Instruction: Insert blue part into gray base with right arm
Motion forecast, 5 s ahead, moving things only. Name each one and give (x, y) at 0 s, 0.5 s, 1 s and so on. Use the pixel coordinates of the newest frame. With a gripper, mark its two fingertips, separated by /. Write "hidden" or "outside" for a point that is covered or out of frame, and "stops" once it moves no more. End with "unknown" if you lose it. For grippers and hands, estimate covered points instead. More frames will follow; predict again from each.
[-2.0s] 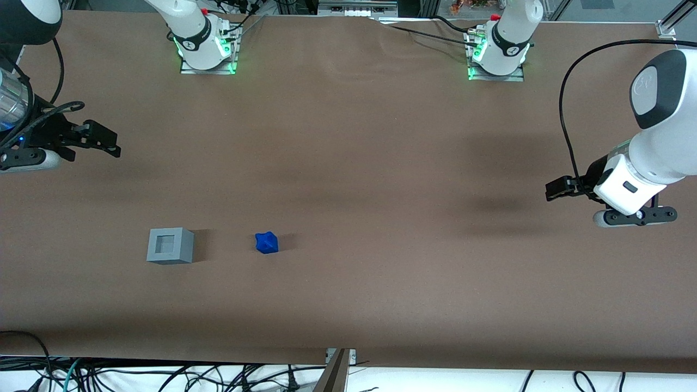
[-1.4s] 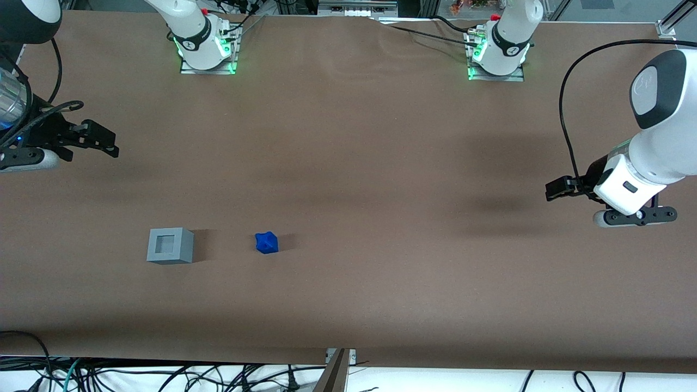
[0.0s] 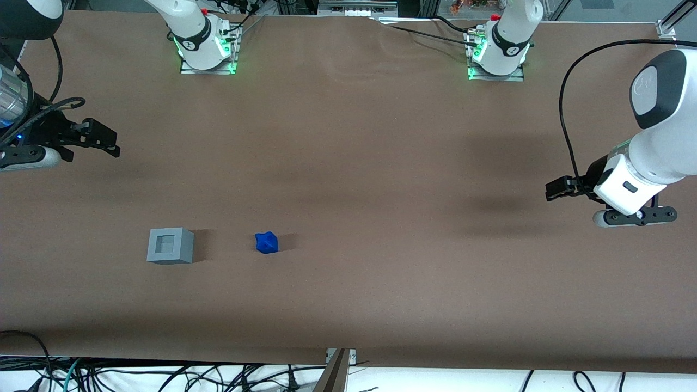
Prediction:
gripper: (74, 158)/(116, 154) (74, 159)/(117, 154) (106, 172)/(147, 166) (179, 217)/(214, 213) (232, 243)/(263, 241) (248, 249)/(277, 247) (254, 251)/(276, 250) (259, 253)/(274, 252) (264, 250)/(291, 246) (271, 251)/(299, 241) (261, 257)/(290, 246)

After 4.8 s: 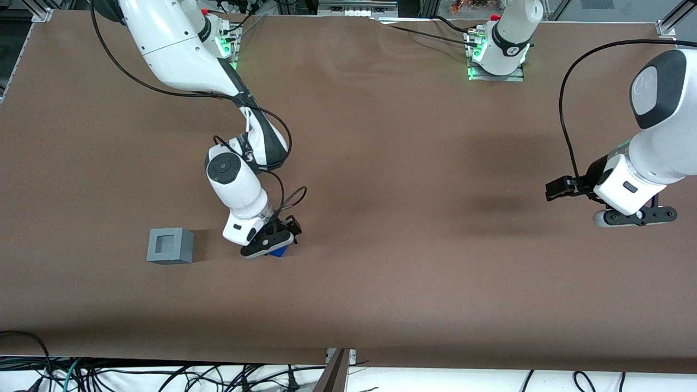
blue part: (277, 247) (279, 252) (278, 254) (240, 252) (201, 250) (159, 245) (151, 238) (153, 237) (155, 239) stops
gripper: (266, 254)/(294, 243) (262, 257)/(289, 246) (269, 256)/(284, 249) (255, 256)/(271, 250) (192, 255)/(210, 250) (136, 249)/(155, 244) (139, 241)/(157, 237) (139, 240)/(157, 237) (142, 243)/(159, 240) (145, 245)/(163, 243) (146, 247)/(163, 245)

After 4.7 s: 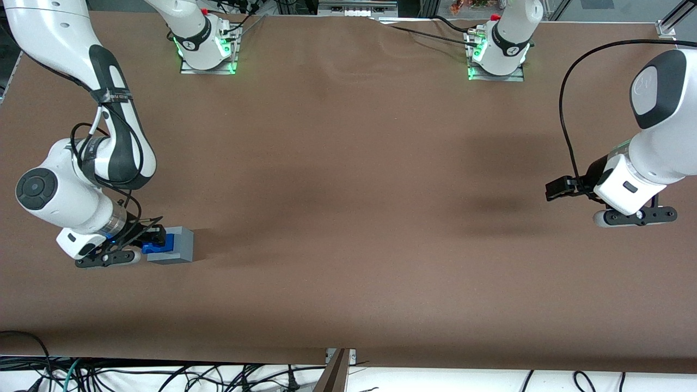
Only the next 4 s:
gripper: (145, 246)/(163, 244) (146, 247)/(163, 245) (137, 249)/(169, 246) (115, 232)/(151, 228) (75, 193)/(117, 188) (85, 194)/(126, 189) (88, 188)/(128, 183) (88, 186)/(129, 181) (82, 174)/(123, 168)

